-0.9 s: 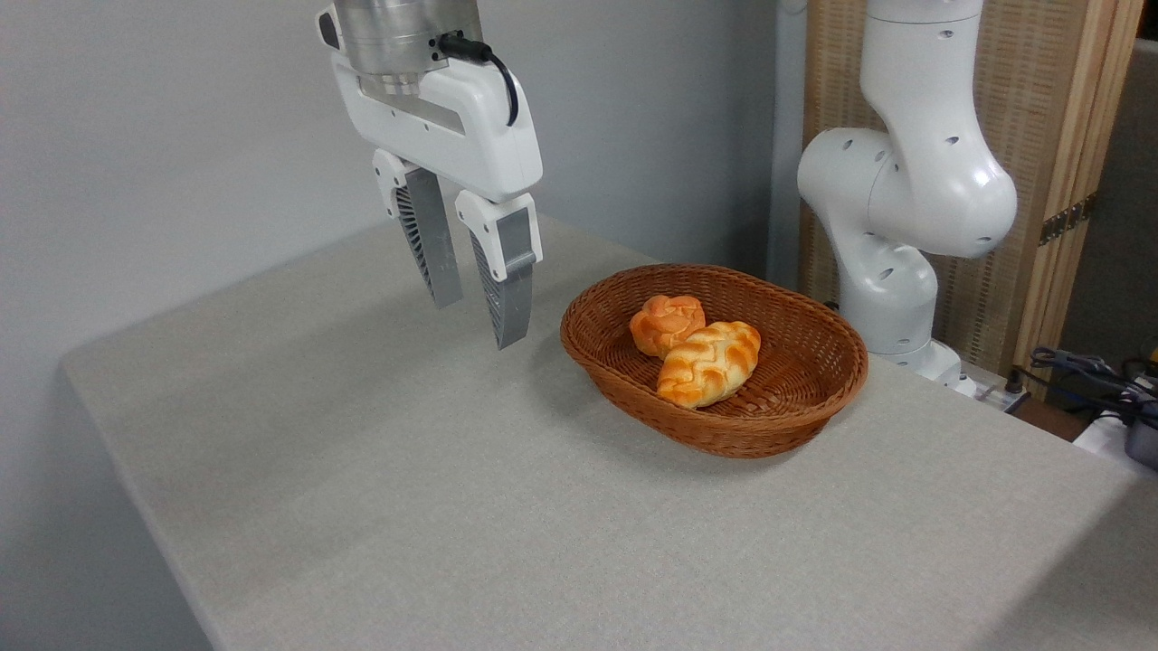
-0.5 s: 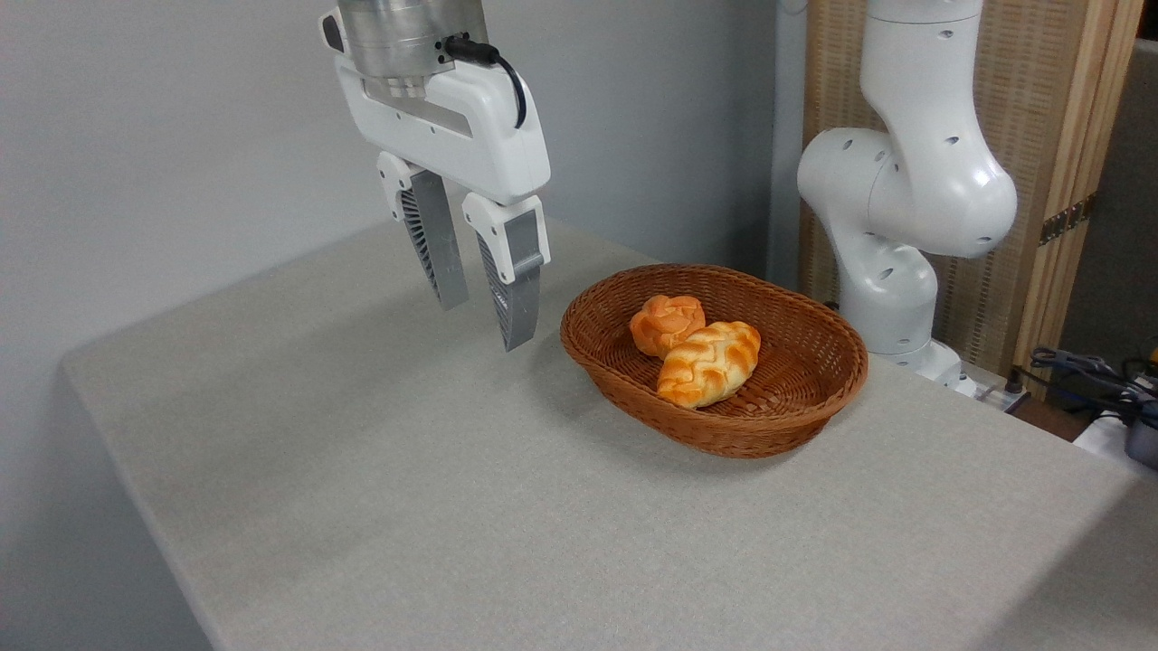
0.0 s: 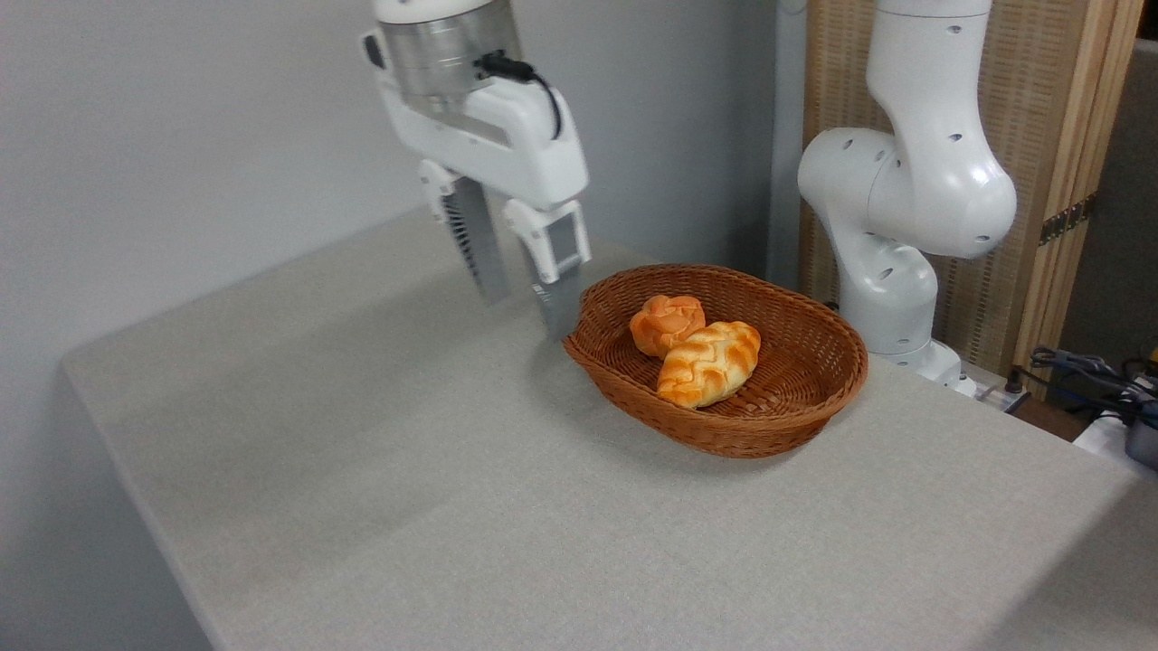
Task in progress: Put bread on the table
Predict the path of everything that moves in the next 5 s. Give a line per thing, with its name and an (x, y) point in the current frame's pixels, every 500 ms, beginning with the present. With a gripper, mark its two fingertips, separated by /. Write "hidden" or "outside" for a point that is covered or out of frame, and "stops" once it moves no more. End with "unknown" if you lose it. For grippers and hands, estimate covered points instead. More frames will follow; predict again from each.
braided bread loaf: (709, 363) (709, 363) (709, 363) (709, 367) (711, 367) (711, 367) (715, 371) (715, 371) (700, 351) (688, 335) (673, 300)
robot gripper: (496, 300)/(563, 336) (635, 286)/(695, 324) (667, 326)/(726, 365) (680, 358)/(738, 396) (686, 367)/(742, 405) (686, 369)/(742, 409) (694, 377)/(728, 401) (697, 374)/(720, 392) (682, 347)/(700, 362) (669, 327)/(686, 340) (656, 294)/(671, 305)

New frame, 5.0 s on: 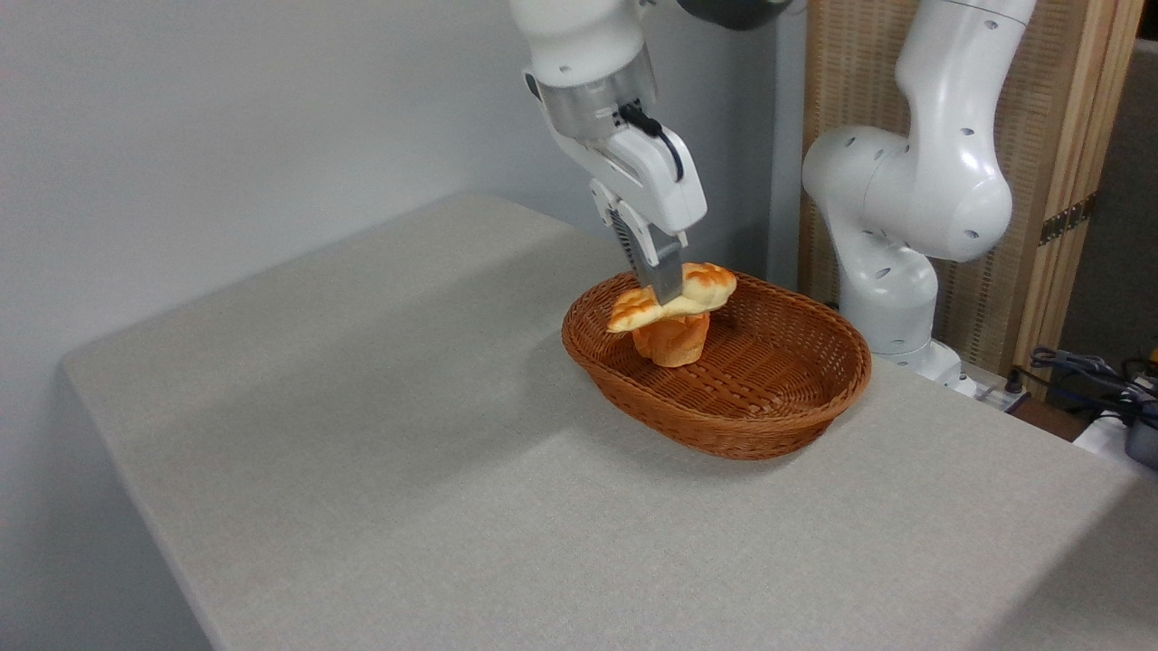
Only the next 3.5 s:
braided bread loaf: (671, 297) (566, 374) (528, 463) (526, 500) (535, 516) stops
robot gripper: (655, 291)/(669, 302) (548, 363)/(563, 374) (511, 457)/(527, 469) (497, 454)/(533, 492) (468, 433)/(522, 482) (449, 318)/(514, 357) (467, 295)/(533, 335) (465, 302)/(530, 342)

